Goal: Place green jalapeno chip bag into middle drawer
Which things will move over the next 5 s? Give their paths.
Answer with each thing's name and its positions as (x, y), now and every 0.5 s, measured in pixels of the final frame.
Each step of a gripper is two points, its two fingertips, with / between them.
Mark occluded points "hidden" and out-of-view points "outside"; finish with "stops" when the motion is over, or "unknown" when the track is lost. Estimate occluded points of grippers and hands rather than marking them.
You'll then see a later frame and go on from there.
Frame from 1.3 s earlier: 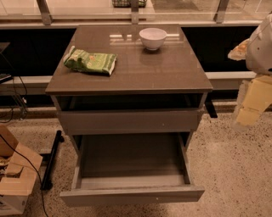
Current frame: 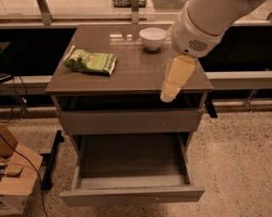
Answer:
robot gripper: (166, 100)/(167, 33) (154, 88)/(153, 28) (142, 77)/(139, 24) (131, 78)/(129, 27) (115, 75)/(116, 29) (107, 76)/(109, 37) (99, 78)/(104, 44) (94, 81)/(98, 49) (89, 77)/(91, 53) (86, 69)/(86, 58) (85, 64)/(85, 58)

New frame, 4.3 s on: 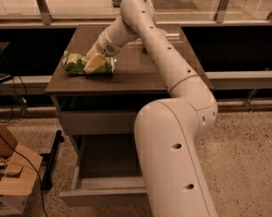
green jalapeno chip bag: (88, 64) (87, 63) (91, 58) (101, 53) (120, 49) (134, 83) (135, 120) (132, 144) (132, 146) (134, 154) (133, 162)
robot gripper: (86, 70)/(86, 58) (85, 66)/(85, 58) (89, 58)/(89, 53) (98, 51)/(98, 45) (115, 46)/(116, 41) (129, 79)/(130, 73) (130, 115)/(132, 110) (128, 140)/(130, 135) (128, 141)/(130, 137) (130, 149)/(131, 146) (131, 158)/(132, 155)

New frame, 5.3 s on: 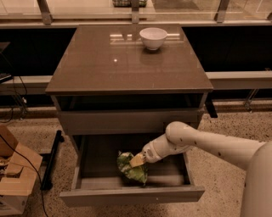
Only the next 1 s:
green jalapeno chip bag: (132, 168) (132, 173) (134, 176)
robot gripper: (130, 164)/(131, 161) (128, 169)/(130, 166) (122, 172)/(129, 167)

